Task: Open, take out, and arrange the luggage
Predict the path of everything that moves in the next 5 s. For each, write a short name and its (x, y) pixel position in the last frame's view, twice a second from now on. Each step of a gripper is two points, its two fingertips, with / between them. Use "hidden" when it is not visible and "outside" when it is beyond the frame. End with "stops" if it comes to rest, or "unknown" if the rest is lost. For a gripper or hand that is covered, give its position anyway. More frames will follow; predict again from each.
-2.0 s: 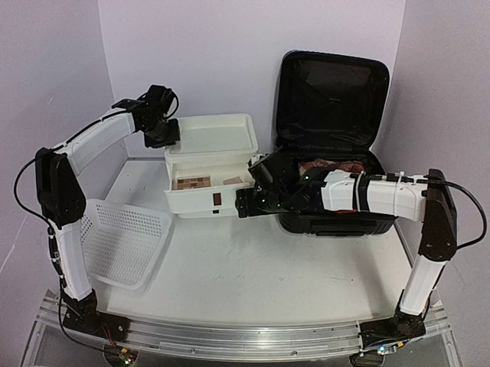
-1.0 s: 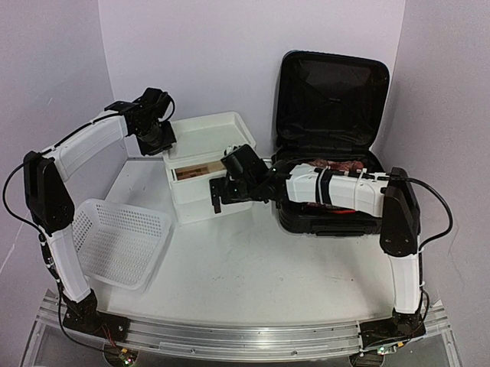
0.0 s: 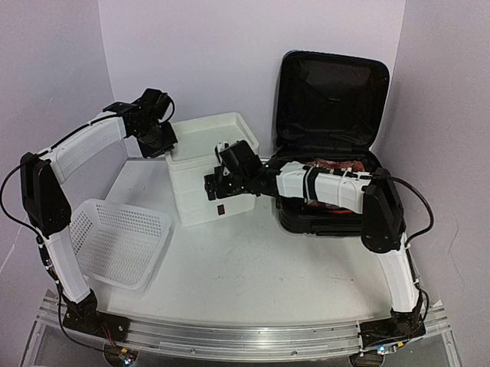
white middle drawer: (215, 183) (217, 184) (219, 185) (220, 187) (219, 189) (219, 191) (219, 197) (222, 209) (221, 212) stops
robot's right gripper: (207, 188)/(234, 182) (211, 195)/(235, 191) (218, 209)/(240, 200) (216, 208)/(231, 203) (222, 197)/(228, 195) (225, 202)/(225, 202) (228, 221)/(228, 221) (229, 238)/(234, 236) (275, 201)/(301, 191) (316, 200)/(329, 199) (320, 199)/(332, 197)

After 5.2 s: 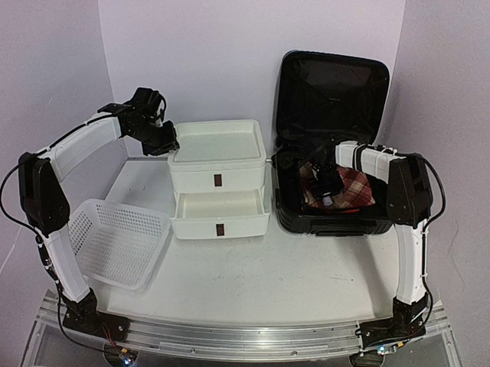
white middle drawer: (220, 214) (220, 214) (219, 214) (219, 214) (218, 215) (218, 215) (218, 210) (219, 192) (220, 184) (220, 181) (222, 179)
white cylindrical bottle: (323, 192) (325, 177) (245, 189) (226, 200) (218, 213) (218, 213) hidden hidden hidden hidden hidden
robot's right gripper: (322, 198)/(330, 196) (322, 185)/(330, 184) (253, 201)/(257, 193) (229, 206)/(230, 196) (232, 208)/(237, 187) (222, 239)/(231, 215) (216, 255)/(225, 228) (220, 222)/(232, 194) (232, 228)/(253, 210) (224, 208)/(250, 205) (225, 206)/(244, 204)

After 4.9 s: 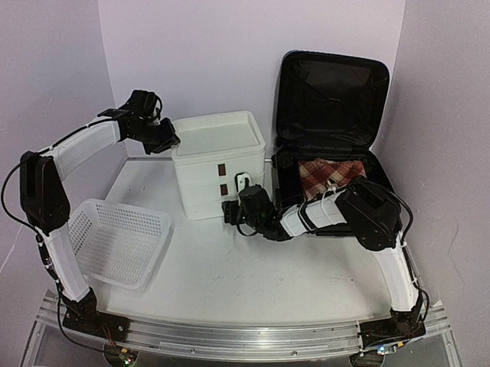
white three-drawer cabinet: (218, 164) (225, 164) (226, 165) (228, 168) stops
white top drawer: (219, 158) (227, 156) (228, 157) (228, 161) (227, 166) stops
white middle drawer: (221, 179) (228, 177) (228, 178) (229, 182) (228, 187) stops
white bottom drawer: (224, 198) (229, 197) (229, 197) (230, 203) (229, 215) (229, 221) (228, 227) stops
robot's left gripper: (175, 147)/(180, 143) (182, 153)/(190, 146) stops
robot's right gripper: (225, 205)/(244, 203) (229, 205)/(247, 203) (233, 206)/(233, 206) (229, 217)/(230, 217) (224, 236)/(226, 236) (228, 245)/(247, 232) (314, 171)/(336, 168) (330, 189)/(345, 188) (329, 192)/(340, 190) stops

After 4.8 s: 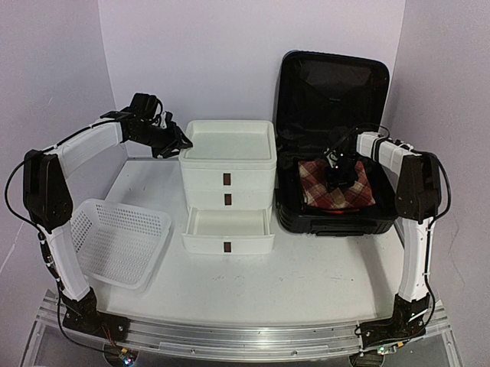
white bottom drawer: (228, 231) (228, 231) (228, 231) (228, 231) (228, 231) (228, 232) (228, 232) (229, 229) (230, 209) (230, 203) (230, 203)
beige bottle with gold cap: (336, 193) (336, 193) (321, 196) (274, 207) (227, 219) (225, 216) (223, 213) (223, 211) hidden hidden hidden
robot's right gripper: (330, 191)/(339, 190) (327, 194)/(341, 191) (332, 184)/(342, 183) (279, 193)/(286, 186) (227, 227)/(229, 216) (228, 233)/(230, 211) (235, 226)/(240, 209) (237, 261)/(241, 249) (230, 232)/(238, 216) (229, 240)/(245, 216) (262, 237)/(287, 213)

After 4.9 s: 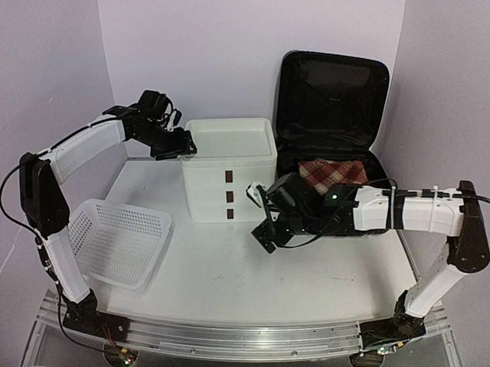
white three-drawer cabinet: (229, 170) (228, 170) (196, 162) (164, 153) (155, 151) stops
white top drawer: (229, 164) (228, 164) (195, 155) (162, 146) (152, 144) stops
white middle drawer: (230, 184) (229, 184) (197, 175) (166, 166) (156, 164) stops
white bottom drawer: (230, 203) (230, 203) (200, 193) (169, 183) (160, 180) stops
white perforated basket: (113, 245) (113, 245) (113, 245) (113, 245) (113, 245) (113, 245) (113, 245) (141, 237) (170, 228) (199, 220) (207, 220)
robot's left gripper: (176, 155)/(195, 151) (181, 145)/(189, 145) (168, 137)/(173, 138) (125, 130)/(129, 130) (108, 127)/(121, 130) (107, 136)/(131, 130) (143, 218)/(170, 217) (176, 242)/(190, 240) (226, 216)/(239, 209) (234, 201)/(253, 196) (239, 235)/(251, 233)
robot's right gripper: (256, 236)/(280, 212) (299, 232)/(327, 209) (321, 232)/(350, 210) (322, 237)/(350, 214) (320, 238)/(348, 215) (314, 241)/(342, 217) (313, 240)/(341, 216) (316, 234)/(345, 213) (324, 230)/(355, 211) (325, 229)/(356, 210) (316, 228)/(346, 210)

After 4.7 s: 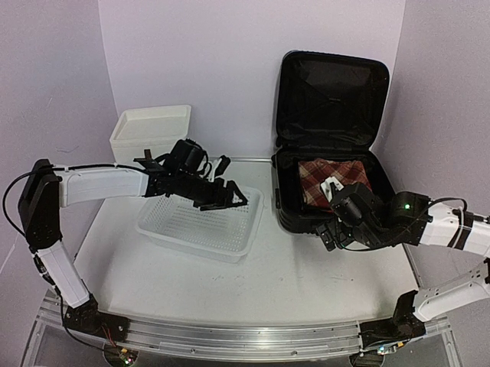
white perforated basket: (201, 219) (210, 221) (217, 222) stops
robot's left gripper: (228, 206)/(246, 203) (257, 232)/(266, 229) (257, 214)/(270, 210) (219, 177)/(234, 177) (204, 174)/(222, 174) (202, 177)/(218, 176) (206, 186)/(222, 182) (219, 189)/(233, 175) (255, 188)/(266, 162) (293, 192)/(301, 164) (303, 197)/(310, 167)
robot's right gripper: (322, 228)/(352, 209) (313, 227)/(343, 210) (313, 205)/(342, 195) (305, 199)/(322, 184) (308, 205)/(315, 190) (308, 202)/(312, 194) (314, 194)/(314, 192) (315, 189)/(316, 188) (319, 183)/(320, 183) stops

